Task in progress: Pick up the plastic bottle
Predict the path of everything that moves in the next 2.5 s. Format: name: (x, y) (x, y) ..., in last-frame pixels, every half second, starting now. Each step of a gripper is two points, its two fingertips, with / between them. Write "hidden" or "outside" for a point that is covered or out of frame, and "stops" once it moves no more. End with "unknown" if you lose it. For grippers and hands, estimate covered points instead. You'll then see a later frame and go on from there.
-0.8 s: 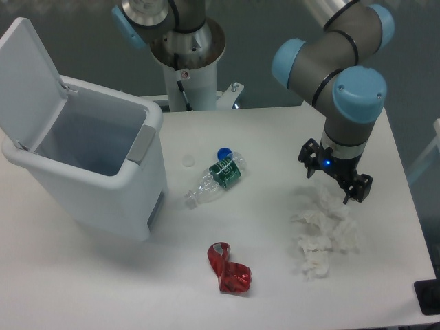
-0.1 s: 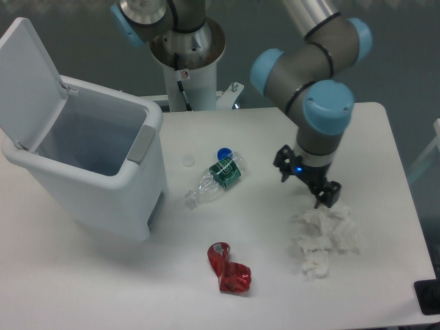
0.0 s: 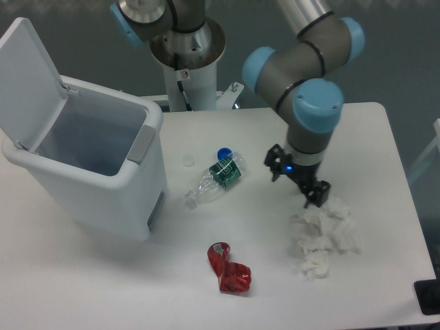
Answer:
clear plastic bottle with green label: (217, 179) (217, 179) (217, 179) (217, 179) (219, 180) (228, 186)
gripper: (307, 204)/(277, 180) (255, 204)/(227, 181) (230, 192)/(205, 168) (225, 200)/(200, 176) (219, 198)/(197, 177) (214, 195)/(208, 190)

